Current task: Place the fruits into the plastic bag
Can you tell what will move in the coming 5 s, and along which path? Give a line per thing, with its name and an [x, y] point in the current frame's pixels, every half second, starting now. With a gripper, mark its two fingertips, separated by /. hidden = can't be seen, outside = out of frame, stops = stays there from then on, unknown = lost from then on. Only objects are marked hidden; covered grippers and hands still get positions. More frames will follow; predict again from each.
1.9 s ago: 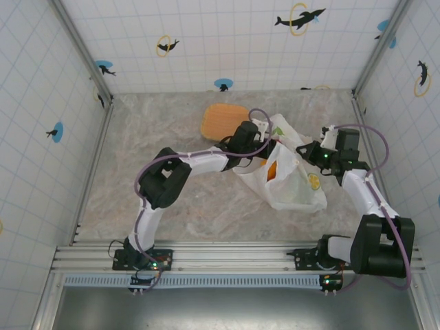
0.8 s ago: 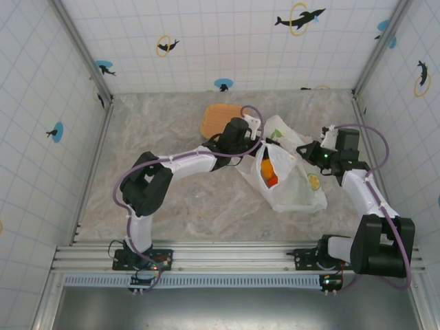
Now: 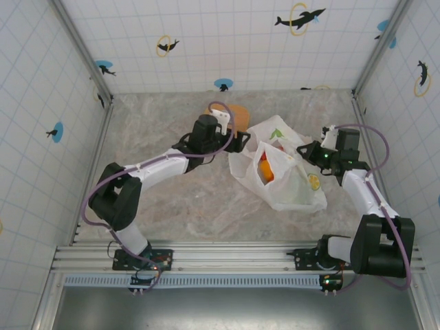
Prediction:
white plastic bag: [278, 166] [278, 166] [278, 166] [274, 162] [270, 157] [265, 155] [260, 155] [260, 153] [264, 149] [268, 145] [267, 145]
red chili pepper: [265, 155] [265, 155] [265, 157] [263, 158] [261, 158] hidden hidden hidden hidden [260, 146] hidden
yellow-orange fruit: [266, 171] [266, 171] [265, 172] [264, 171] [263, 170] [262, 172] [260, 176] [261, 170] [264, 159] [267, 147] hidden
robot's left gripper: [233, 132]/[250, 137] [237, 141]/[251, 144] [247, 143]/[247, 143] [257, 132]/[257, 132] [249, 131]/[249, 131] [247, 129]/[247, 129] [245, 132]/[245, 132] [244, 132]/[244, 132] [244, 132]/[244, 132] [247, 124]/[247, 124] [256, 106]/[256, 106]
robot's right gripper: [297, 148]/[297, 148] [297, 148]/[297, 148] [298, 148]/[298, 148] [305, 132]/[305, 132] [293, 128]/[304, 132] [284, 138]/[304, 140] [271, 175]/[290, 171] [259, 184]/[276, 178] [263, 171]/[274, 169] [274, 151]/[274, 151] [281, 134]/[281, 134]

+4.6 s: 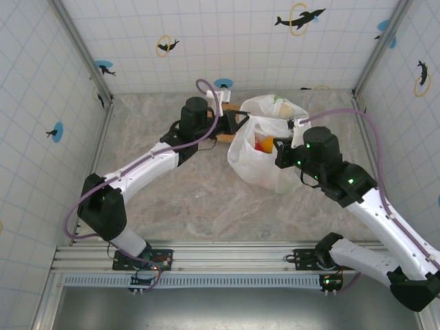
white plastic bag: [269, 144] [266, 145] [272, 145] [267, 146] [258, 155] stops
red chili pepper: [260, 146] hidden [260, 151] [252, 145] [249, 163] stops
yellow-orange fruit: [268, 144] hidden [269, 142] [271, 143] [252, 171] stops
robot's left gripper: [250, 116]/[250, 116] [257, 108]/[257, 108] [250, 113]/[250, 113] [231, 117]/[245, 116] [210, 112]/[228, 113] [171, 130]/[194, 127] [130, 164]/[154, 156] [126, 179]/[149, 173] [128, 174]/[151, 168] stops
robot's right gripper: [275, 141]/[275, 141] [284, 136]/[284, 136] [295, 158]/[295, 158] [287, 141]/[301, 139] [285, 127]/[304, 125] [307, 135]/[335, 138] [322, 177]/[346, 187] [319, 175]/[343, 182] [317, 172]/[341, 178] [313, 171]/[338, 175] [313, 170]/[337, 175]

